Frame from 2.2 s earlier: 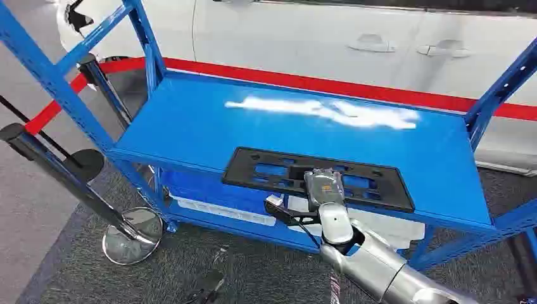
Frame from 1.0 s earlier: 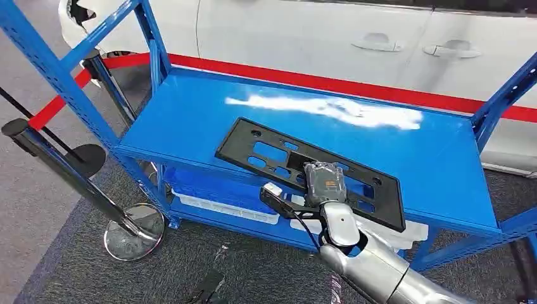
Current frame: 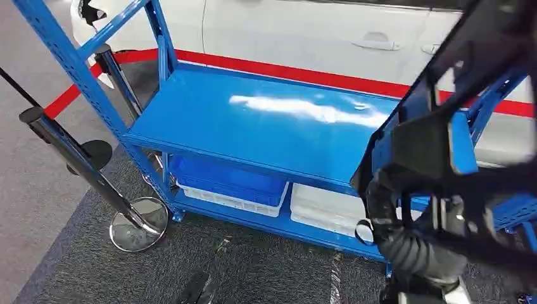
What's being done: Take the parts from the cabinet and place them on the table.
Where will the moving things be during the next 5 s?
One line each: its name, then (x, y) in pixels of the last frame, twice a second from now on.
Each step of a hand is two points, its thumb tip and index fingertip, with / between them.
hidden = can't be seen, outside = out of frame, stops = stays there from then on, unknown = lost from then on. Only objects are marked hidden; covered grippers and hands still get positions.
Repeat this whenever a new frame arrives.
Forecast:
black plastic license plate holder: (457, 143) (474, 194) (474, 197) (472, 197) (469, 194) (464, 188) (459, 184) (455, 184) (453, 189) (453, 202) (455, 218)
right robot hand: (382, 175)/(407, 160) (444, 216)/(461, 192) (459, 223)/(470, 197) (458, 222)/(469, 197) (454, 218)/(464, 192) (444, 212)/(456, 187) (438, 209)/(451, 184) (443, 210)/(454, 185) (461, 219)/(468, 193) (486, 240)/(488, 211) (507, 267)/(505, 235)

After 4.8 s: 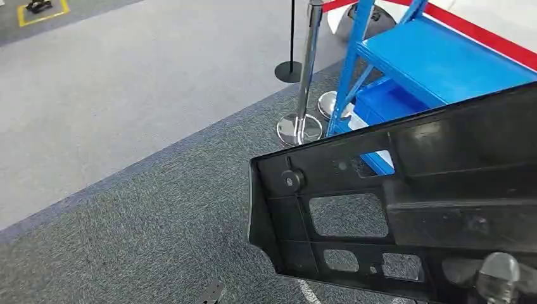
black plastic license plate holder: (453, 212) (457, 228) (454, 234) (451, 231) (449, 228) (449, 227) (449, 226) (442, 223) (431, 219) (420, 215) (415, 212)
right robot hand: (501, 255)/(500, 224) (517, 284)/(513, 251) outside outside outside outside (520, 290)/(512, 254) (506, 284)/(498, 250) (483, 274)/(474, 241) (460, 264)/(451, 233) (450, 258)/(441, 229)
person's left hand: outside outside outside outside outside outside (138, 40)/(142, 46) (167, 38)/(171, 44) (217, 35)/(220, 41) (267, 32)/(269, 38) (314, 36)/(315, 42)

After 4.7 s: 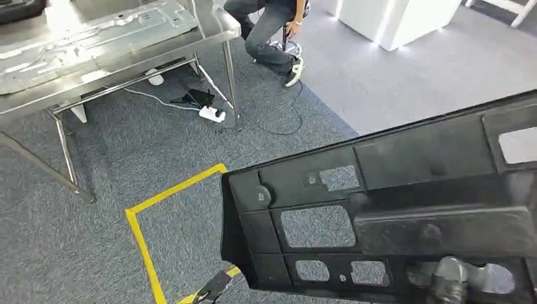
black plastic license plate holder: (415, 213) (415, 212) (415, 210) (418, 207) (422, 207) (428, 208) (431, 209) (428, 207) stops
right robot hand: (451, 259)/(441, 230) (449, 257)/(440, 228) (448, 254)/(439, 225) (449, 248)/(440, 221) (456, 246)/(446, 219) (466, 248)/(455, 220) (470, 250)/(459, 221) (465, 246)/(455, 218) (461, 244)/(451, 216) stops
person's left hand: (287, 31)/(289, 37) (332, 39)/(332, 46) (378, 47)/(376, 55) (425, 58)/(422, 65) (479, 78)/(475, 84) (513, 90)/(508, 96) outside outside (522, 134)/(519, 139) outside outside

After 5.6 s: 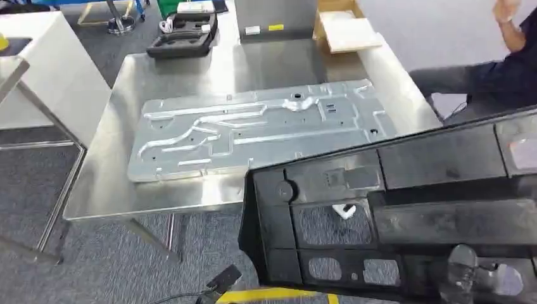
black plastic license plate holder: (428, 209) (422, 208) (416, 189) (413, 144) (405, 137) (427, 148) (412, 138) (342, 138) (286, 164) (273, 194) (267, 195)
right robot hand: (463, 248)/(452, 220) (449, 240)/(441, 214) (397, 220)/(411, 196) (361, 192)/(386, 169) (382, 163)/(391, 139) (423, 163)/(421, 140) (404, 155)/(401, 132) (339, 156)/(333, 133) (291, 176)/(284, 142) (274, 195)/(272, 135) (263, 201)/(277, 136)

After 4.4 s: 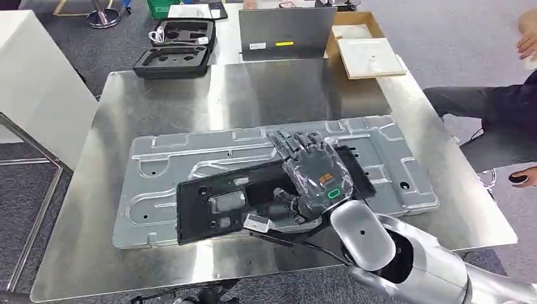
black plastic license plate holder: (274, 194) (268, 195) (265, 190) (265, 174) (267, 152) (263, 128) (258, 106) (256, 86) (260, 71) (281, 61) (316, 58)
right robot hand: (276, 193)/(271, 134) (265, 200)/(276, 135) (269, 209)/(292, 133) (354, 235)/(365, 142) (490, 266)/(475, 183) (499, 280)/(482, 245) (477, 291)/(460, 287) outside outside outside (380, 299)/(380, 284)
person's left hand: (513, 175)/(513, 185) (513, 175)/(513, 184) (510, 172)/(509, 181) (502, 164)/(501, 173) (493, 150)/(492, 158) (482, 132)/(482, 140) (474, 118)/(475, 125) (464, 105)/(465, 111) (465, 97)/(466, 104) (485, 100)/(485, 107) (497, 102)/(497, 109)

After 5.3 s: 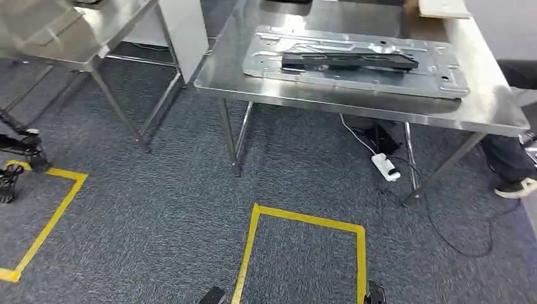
black plastic license plate holder: (348, 61) (387, 66) (448, 87) (491, 101) (527, 131) hidden hidden hidden hidden hidden hidden
right robot hand: (374, 298)/(373, 282) (368, 295)/(365, 276) (357, 295)/(352, 276) (362, 295)/(357, 276) (352, 295)/(347, 276) (351, 295)/(346, 277) (350, 295)/(344, 277) (349, 295)/(343, 276) (347, 297)/(344, 279) stops

